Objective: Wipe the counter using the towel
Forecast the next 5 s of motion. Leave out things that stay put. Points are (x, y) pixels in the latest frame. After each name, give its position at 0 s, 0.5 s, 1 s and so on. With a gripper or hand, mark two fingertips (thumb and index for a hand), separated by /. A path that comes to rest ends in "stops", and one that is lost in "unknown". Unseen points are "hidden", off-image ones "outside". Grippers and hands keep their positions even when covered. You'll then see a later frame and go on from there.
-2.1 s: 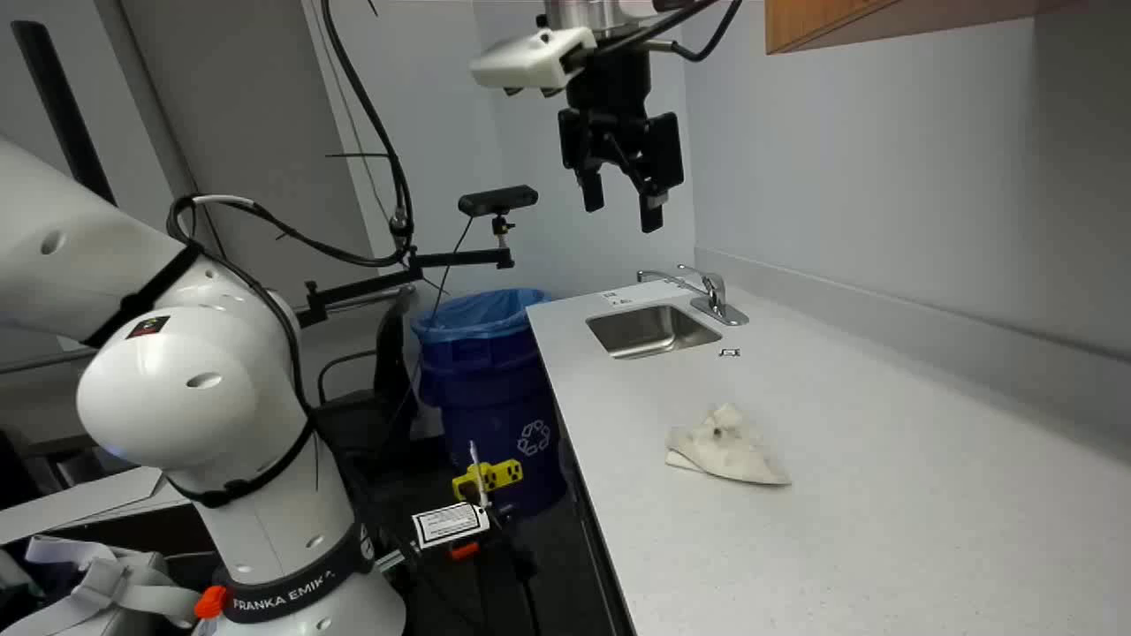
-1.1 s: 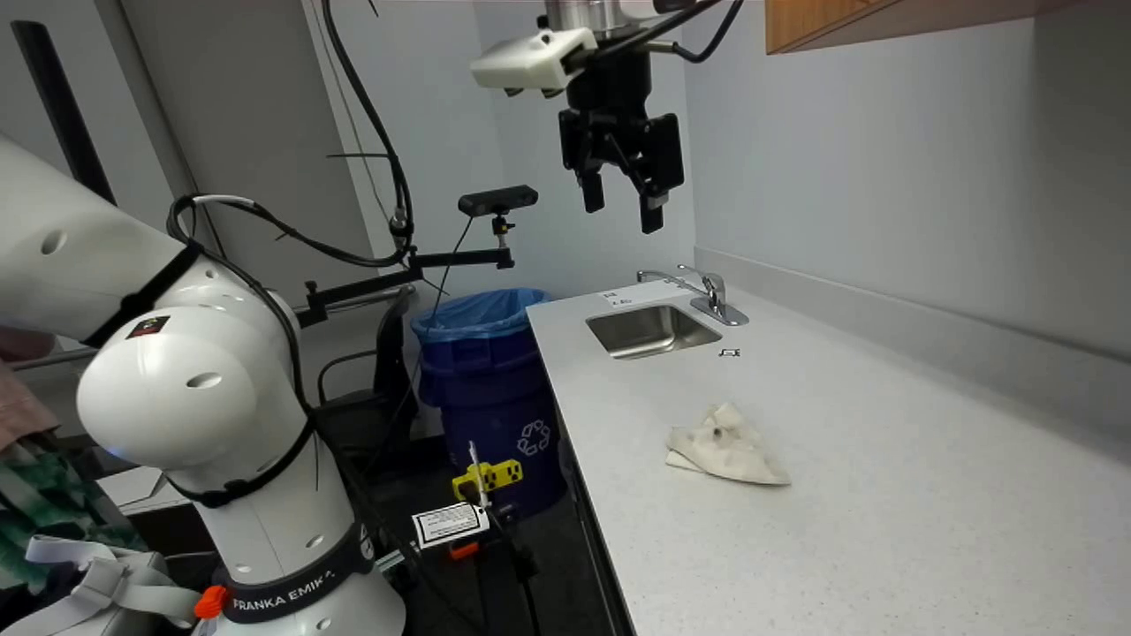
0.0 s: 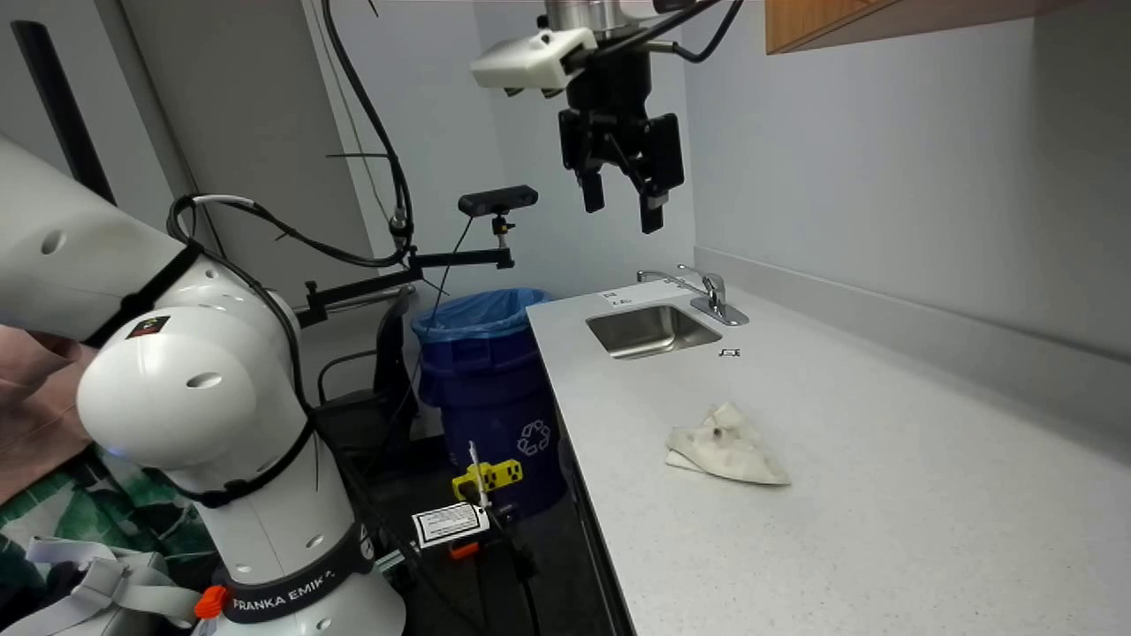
gripper: (653, 230)/(599, 212) (651, 241)/(599, 222) (673, 308)/(619, 288) (712, 375)/(654, 357) (736, 402)/(678, 385) (740, 403)/(682, 385) (737, 425)/(678, 403) (763, 449)/(703, 426) (784, 456)/(728, 434) (780, 439)/(727, 422) (762, 425)/(712, 410)

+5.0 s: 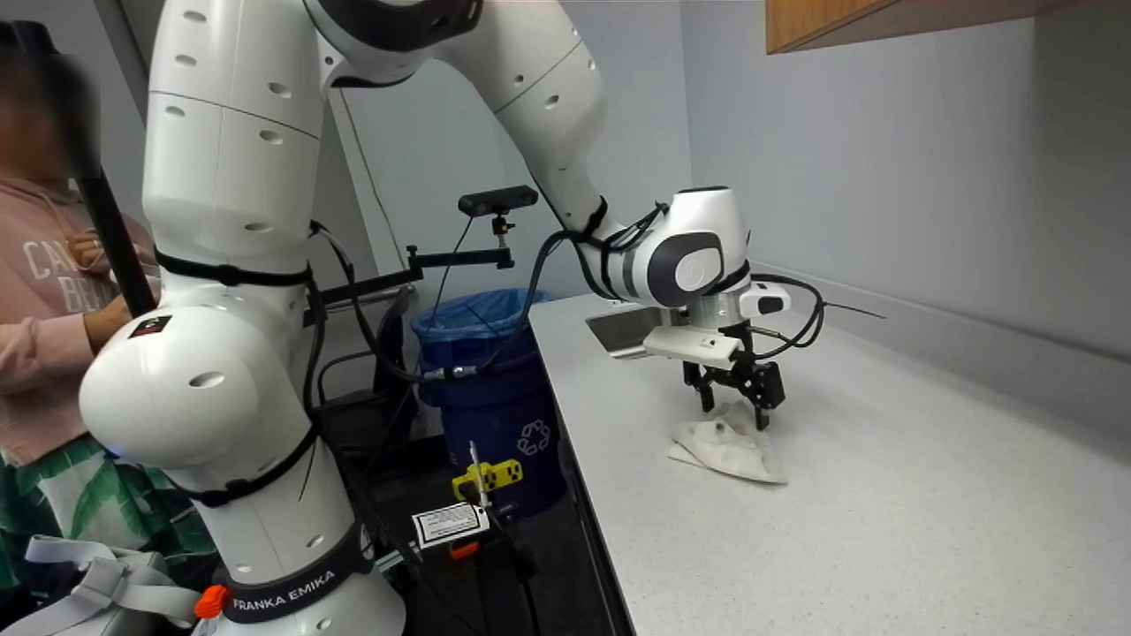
white towel: (728, 447) (728, 447) (728, 450) (728, 449) (729, 450) (759, 478) (795, 507) (803, 509) (802, 494) (797, 471) (753, 424)
human hand: (78, 235)/(67, 240) (68, 240)/(57, 245) (71, 242)/(61, 247) (68, 243)/(58, 249) (65, 245)/(54, 250) (58, 248)/(47, 254) (58, 248)/(49, 253) (74, 249)/(65, 255) (79, 248)/(70, 255) stops
gripper: (762, 425)/(712, 410) (752, 429)/(703, 412) (747, 458)/(702, 434) (748, 454)/(728, 443) (740, 447)/(737, 445) (771, 470)/(766, 467) (829, 500)/(824, 496) (829, 499)/(824, 495) (827, 490)/(822, 487) (817, 468)/(813, 465) (767, 423)/(762, 421)

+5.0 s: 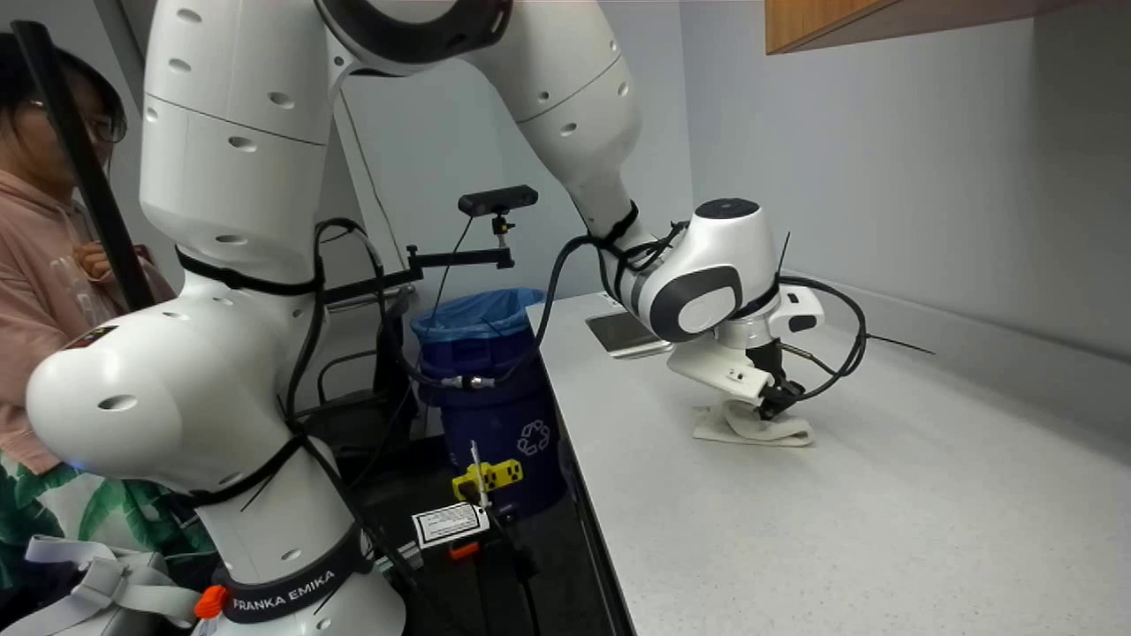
white towel: (753, 424) (750, 421) (787, 472) (828, 527) (836, 533) (813, 495) (780, 458) (765, 440) (784, 463) (804, 486) (795, 475)
gripper: (767, 423)/(762, 421) (762, 420)/(757, 418) (809, 462)/(804, 459) (868, 539)/(862, 535) (867, 549)/(860, 545) (824, 486)/(819, 483) (777, 437)/(772, 435) (780, 439)/(775, 437) (826, 482)/(820, 480) (842, 514)/(836, 511) (817, 482)/(812, 479)

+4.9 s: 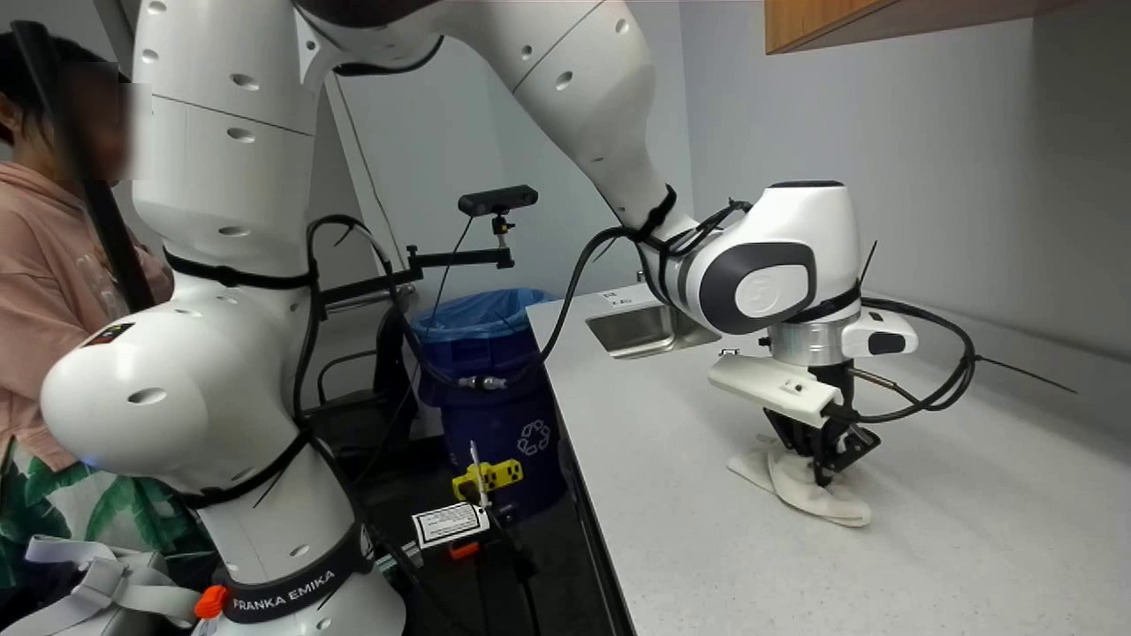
white towel: (801, 481) (761, 444) (732, 424) (759, 447) (780, 465) (760, 455) (739, 445) (718, 433) stops
human hand: outside (99, 251)/(92, 258) (76, 251)/(65, 258) (54, 254)/(43, 261) (37, 256)/(25, 263) (50, 252)/(38, 259) (62, 249)/(51, 256) (68, 247)/(58, 254) (64, 246)/(53, 252) (56, 245)/(46, 251) (48, 238)/(40, 251)
gripper: (823, 488)/(817, 486) (780, 449)/(775, 447) (748, 429)/(744, 428) (754, 432)/(750, 430) (809, 474)/(803, 471) (804, 490)/(799, 487) (766, 460)/(762, 458) (725, 435)/(719, 432) (728, 442)/(690, 428) (729, 423)/(676, 406) (704, 392)/(653, 379)

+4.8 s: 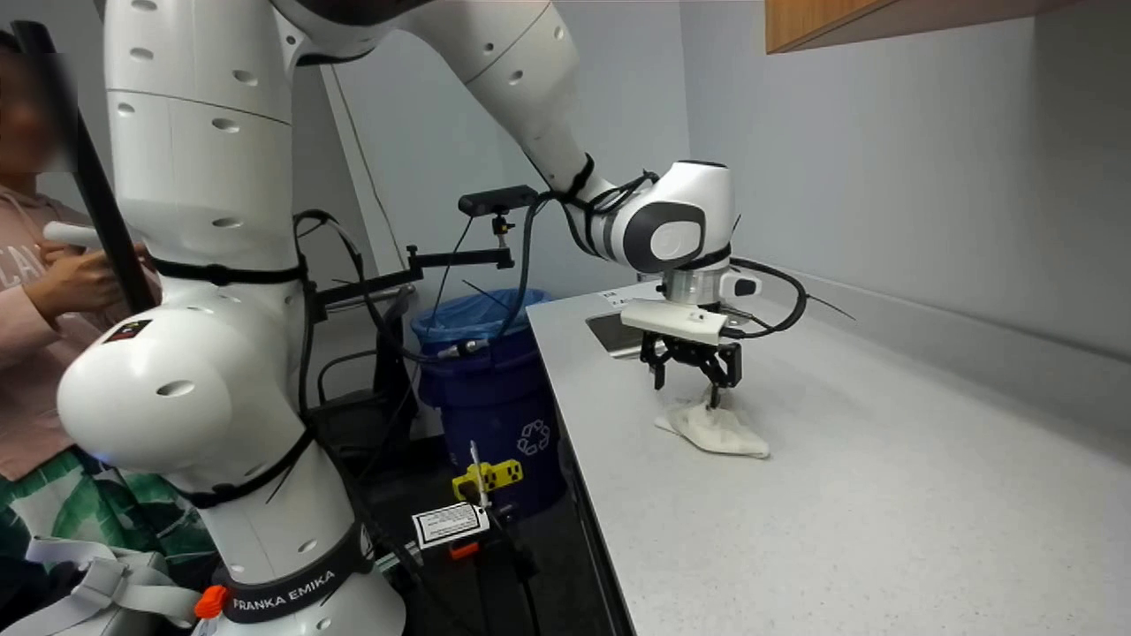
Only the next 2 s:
human hand: (51, 246)/(41, 253) (44, 228)/(40, 248) (35, 220)/(41, 250) (21, 265)/(55, 288) outside
gripper: (715, 405)/(663, 390) (694, 372)/(642, 364) (684, 336)/(631, 337) (678, 322)/(625, 325) (678, 322)/(625, 326)

